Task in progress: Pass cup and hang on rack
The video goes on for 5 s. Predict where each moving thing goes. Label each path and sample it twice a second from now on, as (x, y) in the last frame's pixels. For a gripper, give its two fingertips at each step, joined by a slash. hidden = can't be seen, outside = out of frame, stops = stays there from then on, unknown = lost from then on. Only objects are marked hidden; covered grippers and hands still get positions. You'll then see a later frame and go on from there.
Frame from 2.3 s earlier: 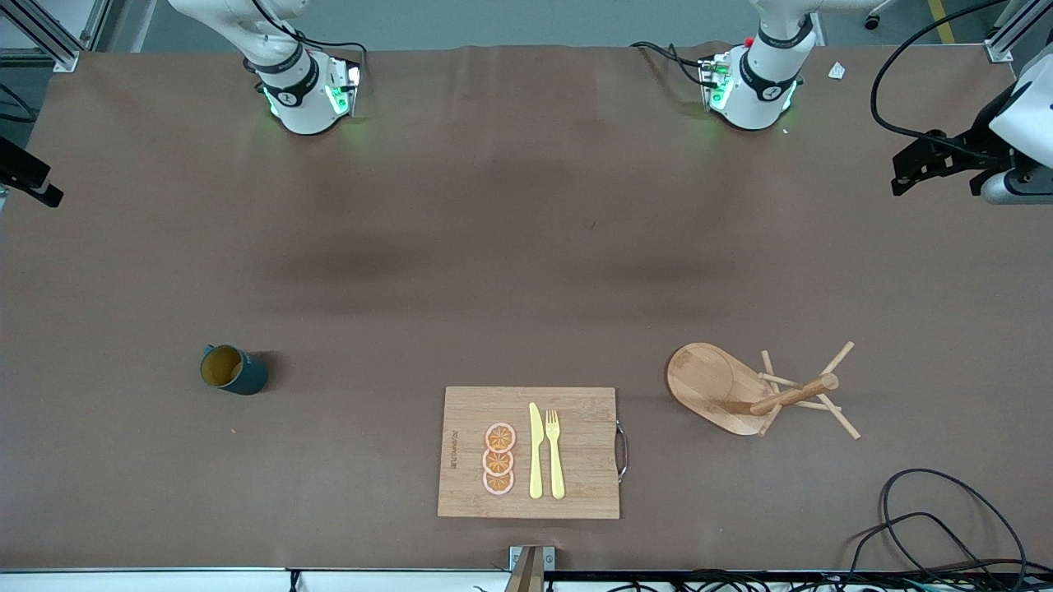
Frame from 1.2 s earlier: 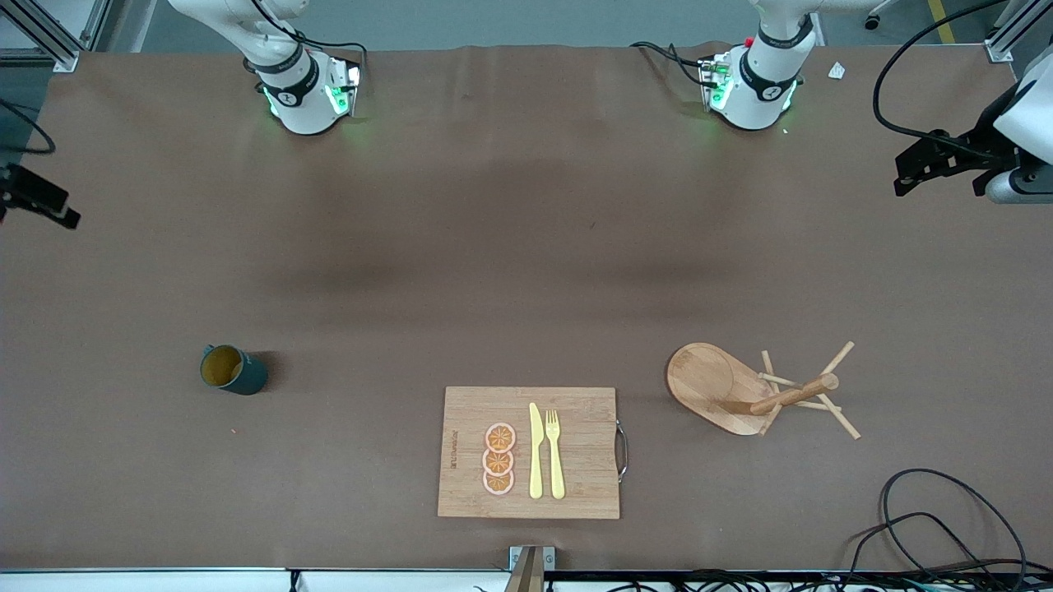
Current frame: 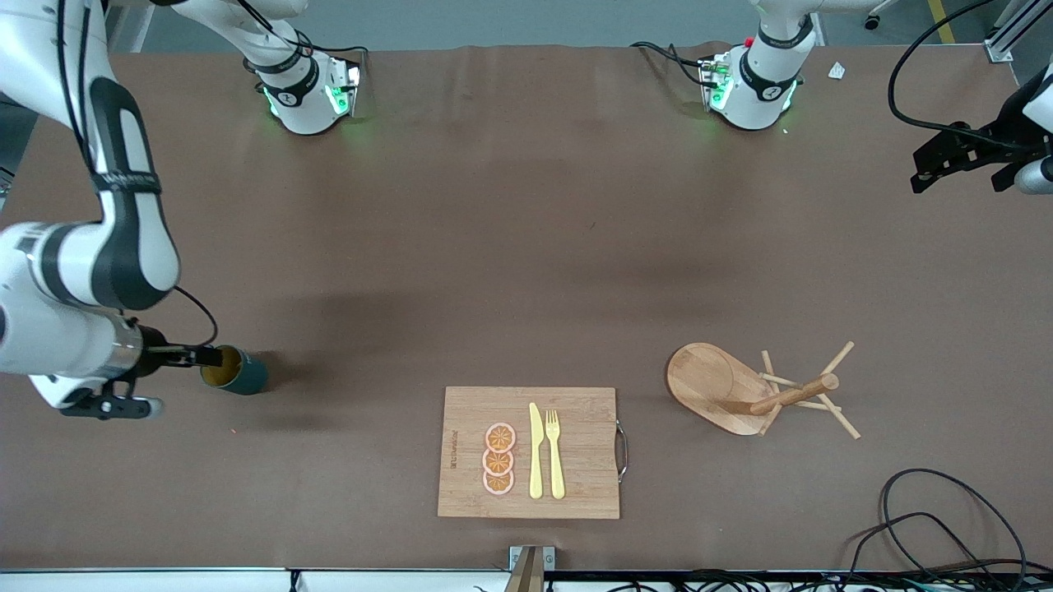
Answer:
dark teal mug: (232, 368) (232, 368) (232, 368) (255, 368) (290, 368) (402, 343) (508, 308) (541, 294) stops
robot's left gripper: (917, 188)/(991, 186) (915, 188)/(989, 186) (910, 189)/(983, 188) (912, 189)/(985, 188) (920, 187)/(996, 186) (888, 203)/(961, 204) (843, 225)/(912, 225) (788, 265)/(851, 259) (701, 295)/(757, 280) (620, 312)/(670, 289) (541, 307)/(582, 282)
robot's right gripper: (167, 358)/(217, 360) (213, 372)/(259, 373) (230, 370)/(253, 371) (239, 370)/(245, 370) (273, 367)/(275, 367) (407, 342)/(409, 342) (544, 288)/(547, 288) (552, 288)/(563, 290) (487, 331)/(532, 341) (311, 369)/(364, 376) (133, 372)/(188, 379)

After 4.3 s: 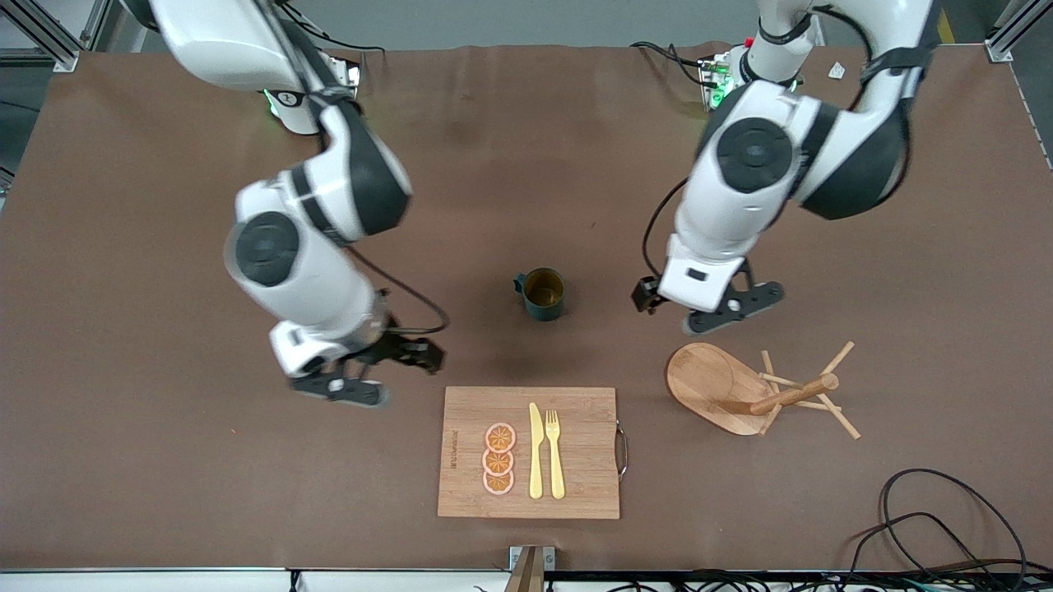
dark teal mug: (541, 294) (541, 294) (541, 294) (542, 295) (543, 299) (543, 298) (541, 298) (543, 302) (622, 328) (686, 357) (710, 381)
robot's left gripper: (649, 309)/(701, 288) (563, 314)/(607, 289) (504, 293)/(539, 268) (511, 297)/(537, 273) (517, 298)/(538, 278) (519, 290)/(533, 276) (521, 286)/(528, 279) (518, 289)/(525, 281) (602, 309)/(608, 298) (689, 346)/(690, 332) (730, 386)/(728, 372)
robot's right gripper: (376, 359)/(429, 368) (181, 377)/(234, 385) (68, 347)/(127, 356) (23, 309)/(87, 318) (19, 283)/(85, 291) outside/(65, 258) (3, 235)/(77, 242) (10, 222)/(83, 229) stops

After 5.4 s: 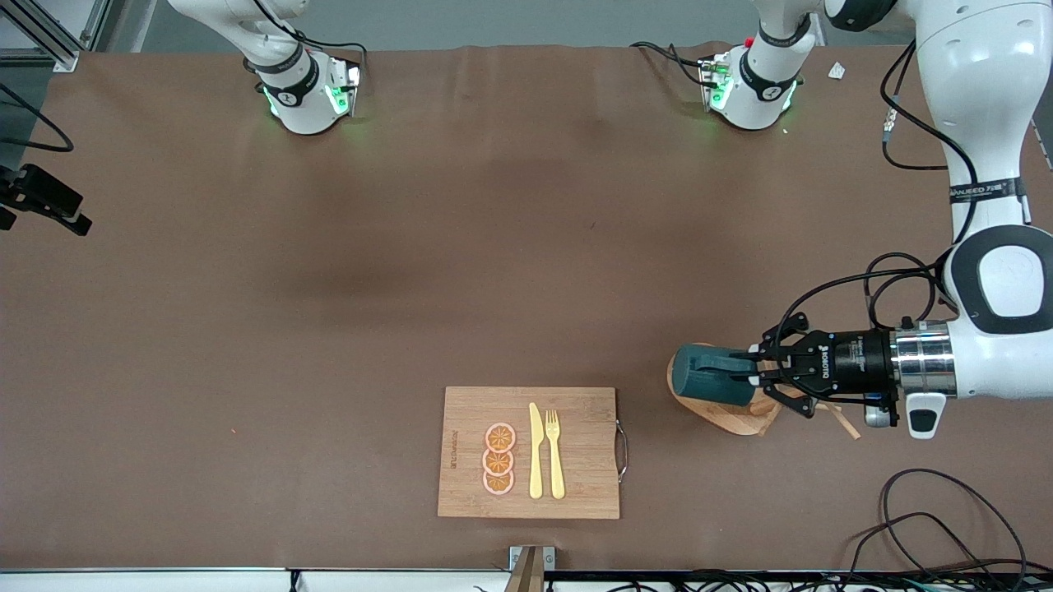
dark teal mug: (714, 375) (739, 358) (757, 365) (767, 372) (763, 372) (766, 373) (764, 383) stops
robot's left gripper: (732, 374)/(732, 360) (766, 357)/(767, 343) (779, 365)/(779, 352) (791, 372)/(791, 359) (788, 373)/(787, 359) (791, 375)/(790, 362) (794, 379)/(793, 362) (807, 396)/(804, 349) (833, 388)/(829, 329) (822, 345)/(839, 296) (861, 291)/(914, 262)

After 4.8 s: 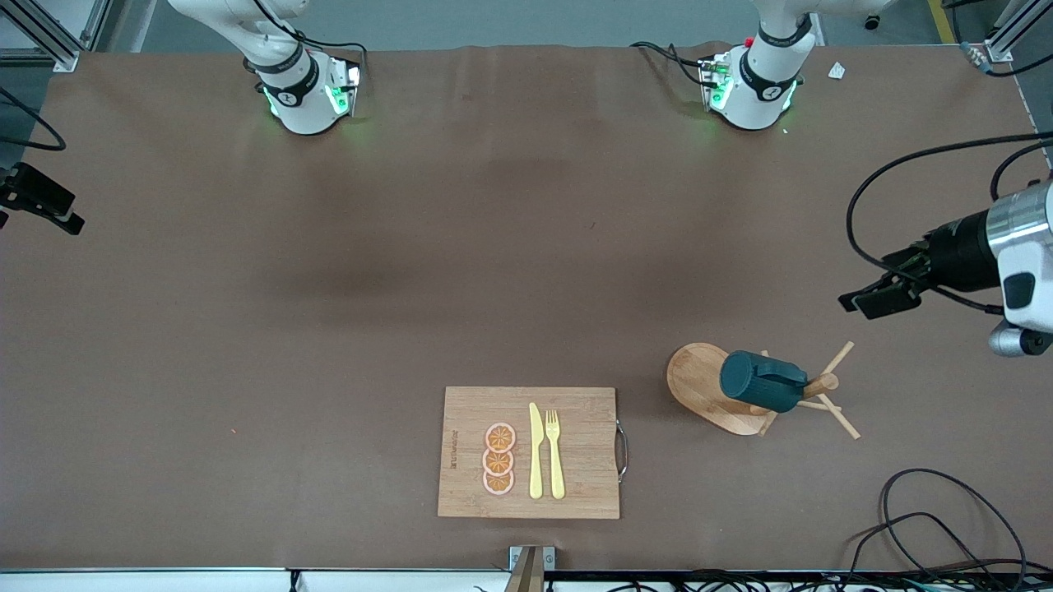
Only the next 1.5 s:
robot's left gripper: (845, 304)/(884, 266) (878, 265)/(943, 248) (881, 207)/(949, 195) (864, 176)/(933, 169)

